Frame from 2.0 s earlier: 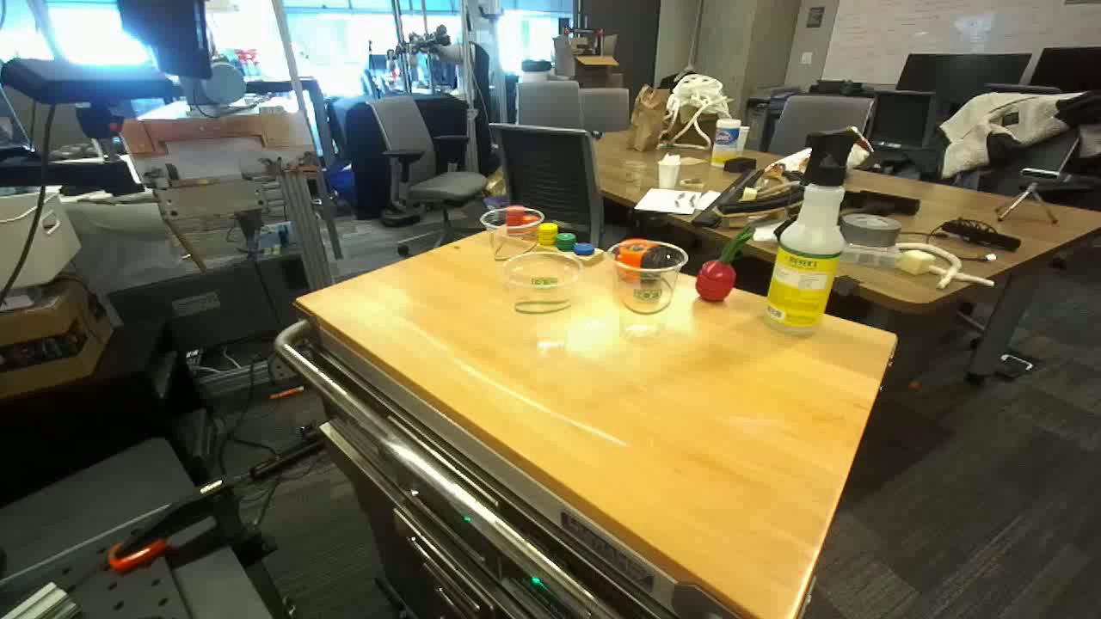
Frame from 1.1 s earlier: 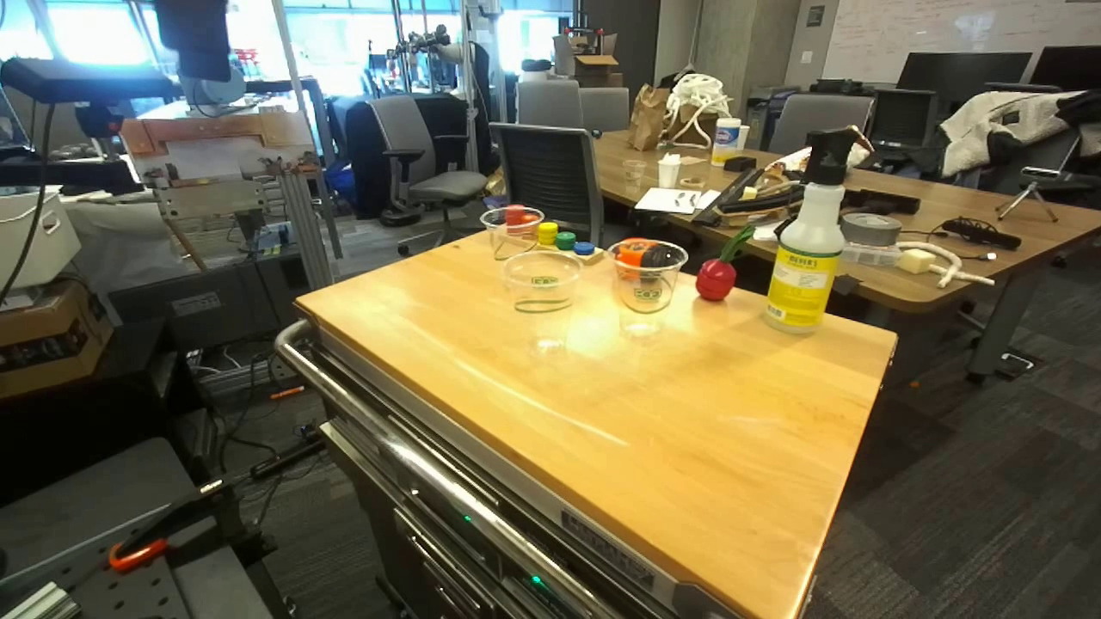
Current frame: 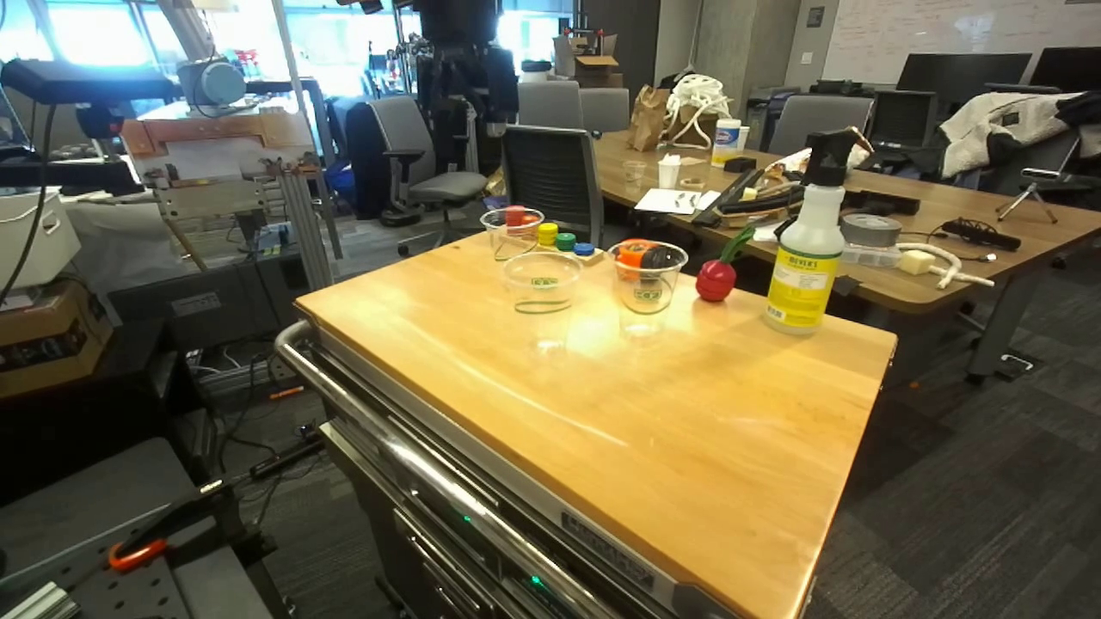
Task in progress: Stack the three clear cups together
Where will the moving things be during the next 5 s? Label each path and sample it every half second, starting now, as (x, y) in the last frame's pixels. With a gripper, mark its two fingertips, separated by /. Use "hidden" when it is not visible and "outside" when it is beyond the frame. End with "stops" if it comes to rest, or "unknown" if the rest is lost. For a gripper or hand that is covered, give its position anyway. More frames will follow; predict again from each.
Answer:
clear plastic cup: (514, 249) (514, 249) (514, 249) (514, 249) (514, 250) (515, 249) (536, 231) (625, 153) (669, 138) (656, 178) (652, 215)
gripper: (492, 161)/(447, 156) (514, 189)/(474, 180) (540, 216)/(502, 204) (545, 242)/(510, 226) (531, 256)/(514, 247) (523, 240)/(521, 239) (543, 226)/(542, 225) (646, 134)/(645, 133) (686, 118)/(684, 116) (664, 167)/(662, 166) (658, 194)/(657, 192)

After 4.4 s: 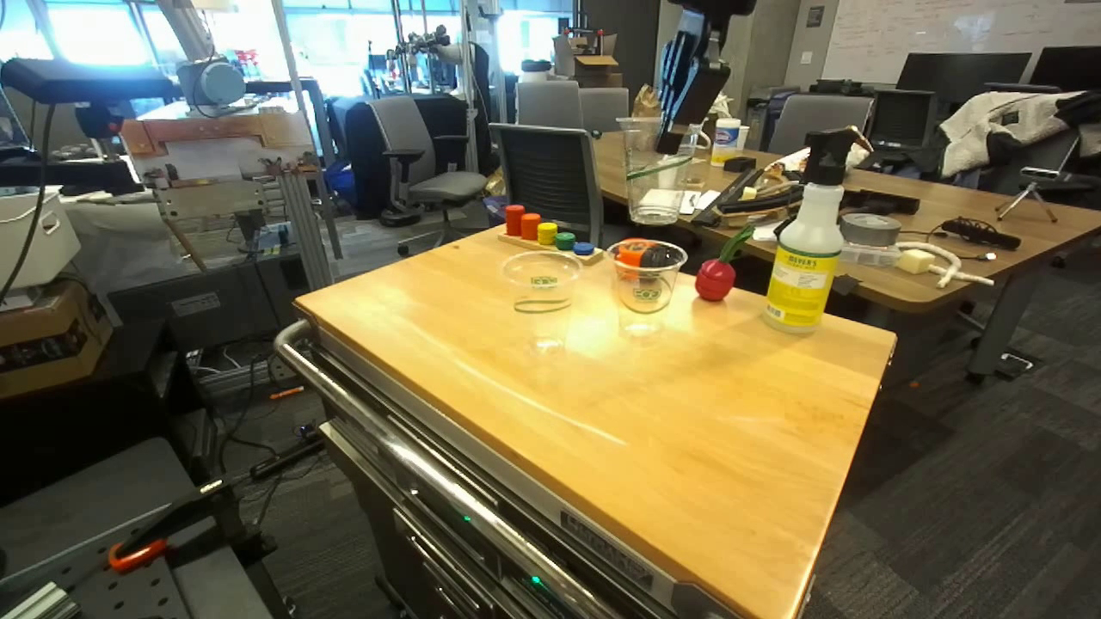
clear plastic cup: (657, 170) (652, 208) (648, 245) (644, 281) stops
gripper: (668, 157)/(667, 156) (658, 190)/(657, 188) (656, 214)/(655, 213) (650, 234)/(643, 223) (668, 214)/(645, 187) (683, 206)/(651, 178) (680, 249)/(646, 220) (660, 289)/(629, 256) (656, 298)/(628, 264) (648, 309)/(635, 288) (646, 292)/(645, 290)

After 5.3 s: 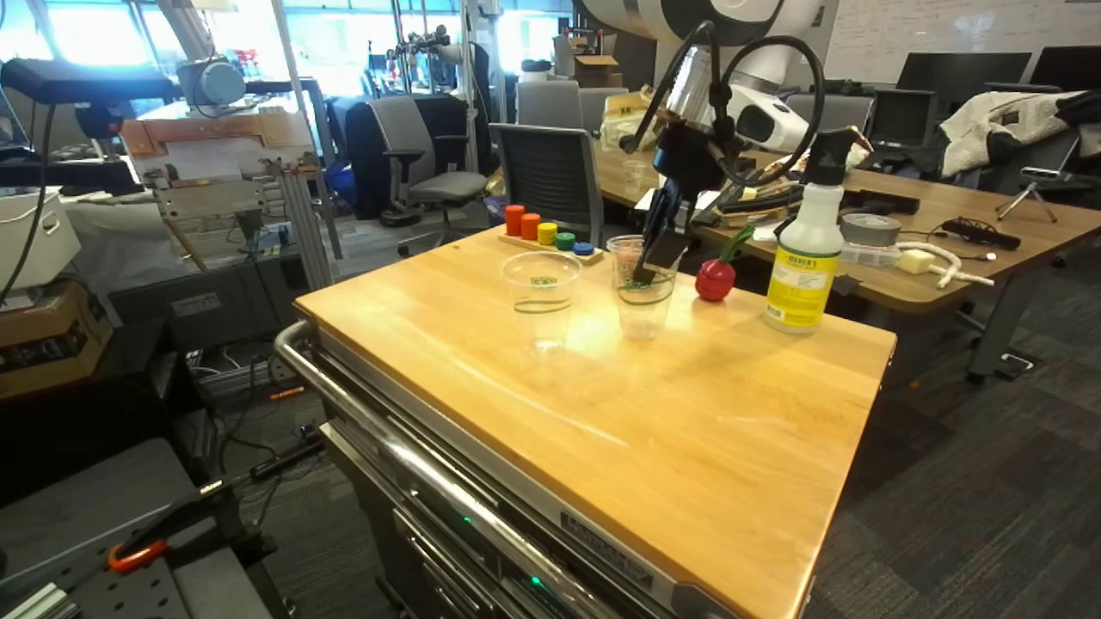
clear plastic cup: (645, 282) (611, 197) (578, 111) (554, 125) (545, 189) (552, 216) (544, 247) (539, 272) (540, 284) (541, 296) (542, 303)
clear plastic cup: (645, 287) (611, 202) (578, 117) (554, 130) (545, 194) (552, 221) (544, 252) (539, 277) (540, 288) (541, 299) (542, 306)
gripper: (642, 287)/(642, 285) (656, 186)/(656, 184) (594, 62)/(594, 60) (525, 123)/(525, 122) (544, 195)/(543, 192) (554, 219)/(554, 216) (542, 245)/(541, 242) (537, 288)/(536, 283) (549, 290)/(536, 258) (566, 268)/(544, 221) (616, 213)/(565, 192)

